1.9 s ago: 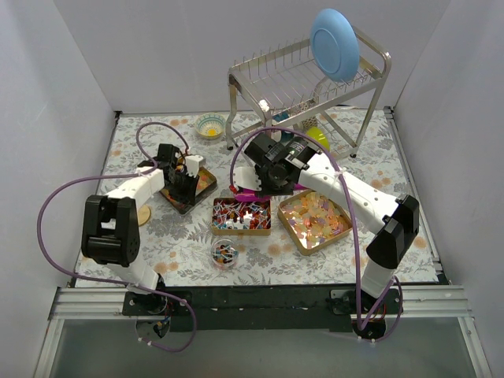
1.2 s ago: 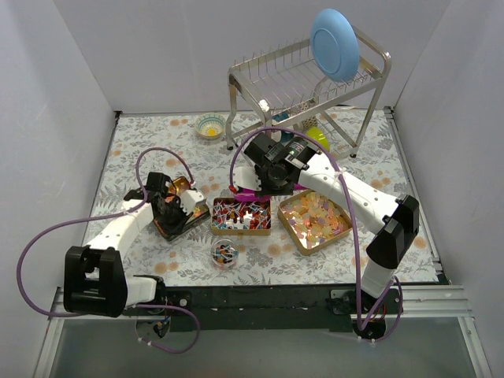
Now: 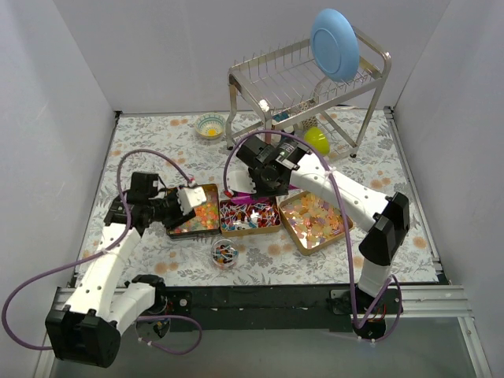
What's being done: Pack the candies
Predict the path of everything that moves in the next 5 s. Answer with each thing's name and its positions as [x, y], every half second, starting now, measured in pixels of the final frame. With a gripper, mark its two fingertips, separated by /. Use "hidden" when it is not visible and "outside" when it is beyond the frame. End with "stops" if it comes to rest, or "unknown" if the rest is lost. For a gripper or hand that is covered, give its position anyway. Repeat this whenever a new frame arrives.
magenta scoop: [261, 193] [244, 193] [224, 193] [215, 193] [216, 192] [213, 192] [209, 194] [207, 197] [207, 200] stops
robot's left gripper: [184, 208]/[189, 219] [202, 193]/[209, 195] [206, 192]/[211, 193] [196, 193]/[204, 193] [140, 172]/[141, 171] [169, 230]/[170, 229] [179, 235]/[180, 233] [175, 215]/[176, 214] [155, 218]/[155, 217] [172, 246]/[173, 245] [174, 244]/[175, 243]
robot's right gripper: [278, 192]/[277, 185] [261, 189]/[260, 182] [238, 189]/[236, 182] [224, 191]/[222, 184] [221, 187]/[217, 181] [222, 187]/[219, 181] [221, 179]/[217, 174] [218, 183]/[213, 179] [216, 188]/[211, 184] [216, 191]/[211, 187] [211, 196]/[206, 192]

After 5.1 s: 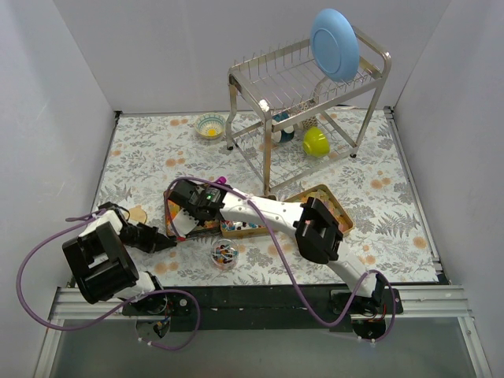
magenta scoop: [203, 203] [199, 205] [197, 206] [200, 206] [203, 208] [205, 206] [207, 205] [210, 203] [215, 195] [234, 200] [250, 224]
robot's left gripper: [175, 244]/[175, 243] [176, 244]/[176, 243] [176, 245]/[176, 243] [174, 241]/[175, 240] [170, 232]/[171, 229] [166, 219]/[168, 215] [168, 217]/[169, 213] [167, 216]/[168, 211] [161, 209]/[162, 204] [157, 205]/[159, 199] [154, 206]/[157, 200]
robot's right gripper: [209, 196]/[204, 192] [207, 202]/[202, 198] [202, 206]/[197, 203] [206, 210]/[202, 205] [210, 208]/[206, 203] [211, 209]/[208, 204] [217, 207]/[215, 201] [222, 203]/[221, 198] [233, 207]/[233, 201] [248, 203]/[246, 196] [265, 223]/[261, 217]

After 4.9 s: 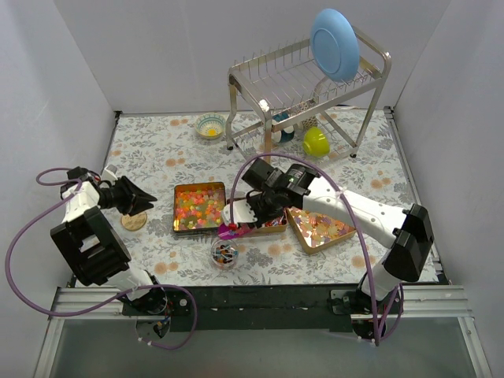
magenta scoop: [250, 221] [248, 232] [246, 236] [244, 234] [234, 204] [238, 193] [279, 186] [306, 196] [333, 206] [346, 209] [346, 212]
robot's left gripper: [153, 205]/[156, 199] [154, 207]/[157, 201] [155, 207]/[158, 201] [156, 204]/[159, 198] [185, 188]/[185, 187] [208, 195]/[208, 194] [206, 182]/[207, 182] [206, 191]/[207, 191] [206, 195]/[207, 195] stops
robot's right gripper: [264, 217]/[261, 211] [269, 227]/[265, 221] [268, 224]/[263, 219] [267, 221]/[262, 216] [252, 202]/[249, 195] [234, 192]/[233, 185] [310, 188]/[311, 181] [358, 211]/[358, 204] [367, 203]/[366, 196] [350, 201]/[347, 195] [337, 204]/[333, 199]

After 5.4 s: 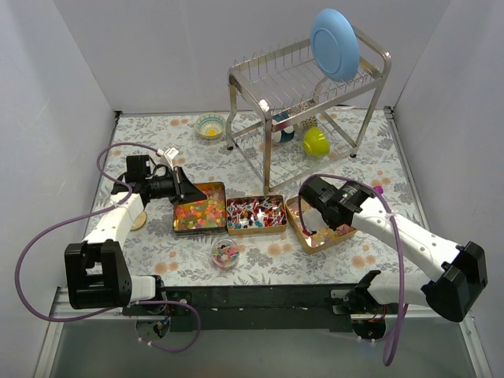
tin of bright star candies: [199, 209] [199, 209] [199, 209] [199, 209] [199, 209] [199, 209] [198, 209] [193, 210] [189, 210] stops
tin of lollipops: [256, 215] [256, 215] [256, 215] [256, 215] [256, 215] [256, 215] [255, 215] [251, 216] [247, 217] stops
tin of pastel gummies: [321, 220] [321, 220] [321, 220] [321, 220] [321, 220] [320, 218] [315, 212] [309, 211] [306, 211] stops
magenta scoop: [346, 214] [342, 214] [335, 216] [336, 222] [343, 226] [338, 222] [325, 208] [320, 211] [310, 210] [304, 209] [295, 219]
robot's right gripper: [360, 202]/[357, 196] [366, 208]/[361, 202] [356, 206]/[352, 201] [357, 217]/[355, 210] [355, 227]/[356, 220] [349, 224]/[350, 218] [335, 210]/[336, 204] [327, 215]/[329, 210] [310, 213]/[313, 208] [313, 216]/[315, 210] [313, 218]/[314, 212]

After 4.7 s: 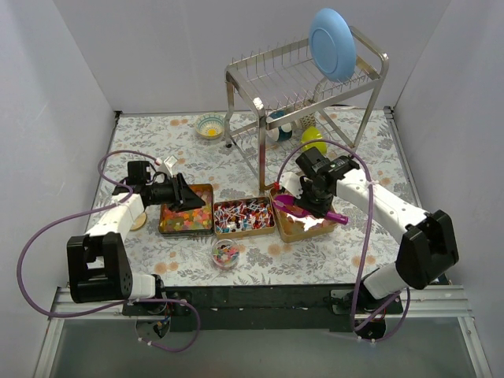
magenta scoop: [307, 209] [285, 227] [251, 236] [250, 230] [253, 221] [273, 202] [264, 203] [250, 209] [241, 216] [247, 218] [246, 213]
robot's left gripper: [201, 205]/[205, 202] [197, 200]/[203, 197] [187, 197]/[194, 193] [184, 194]/[191, 189] [184, 194]/[191, 189] [185, 197]/[186, 196] [191, 215]/[192, 214] [193, 216]/[194, 215] [196, 220]/[197, 219] [196, 213]/[197, 212] [196, 206]/[197, 204]
robot's right gripper: [316, 216]/[318, 210] [299, 225]/[298, 219] [276, 224]/[273, 218] [267, 217]/[262, 212] [266, 210]/[260, 205] [293, 193]/[288, 188] [284, 193]/[280, 188] [264, 199]/[259, 194] [256, 211]/[253, 206] [269, 210]/[267, 204] [266, 207]/[264, 201]

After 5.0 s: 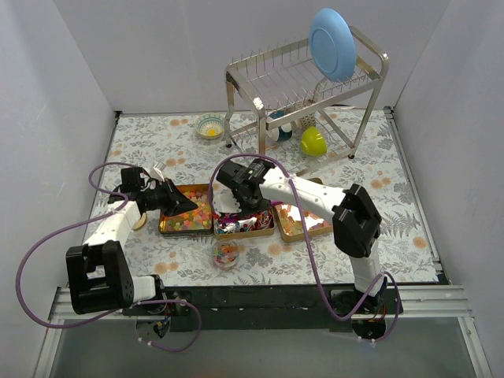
magenta scoop: [247, 212] [244, 228] [248, 227] [250, 224] [251, 222] [266, 216] [336, 203] [373, 205] [368, 196] [363, 197] [358, 200]
robot's left gripper: [196, 206]/[197, 205] [188, 206]/[195, 198] [180, 201]/[188, 193] [178, 198]/[186, 191] [178, 198]/[186, 190] [178, 199]/[186, 191] [178, 200]/[186, 192] [151, 174]/[171, 165] [112, 196]/[137, 188] [118, 221]/[143, 212] [121, 223]/[147, 215]
robot's right gripper: [265, 207]/[263, 201] [266, 210]/[262, 204] [266, 217]/[261, 212] [263, 214]/[258, 210] [264, 213]/[259, 209] [280, 209]/[278, 203] [353, 212]/[356, 205] [376, 216]/[381, 214] [366, 206]/[381, 203] [353, 199]/[376, 196] [351, 199]/[373, 196]

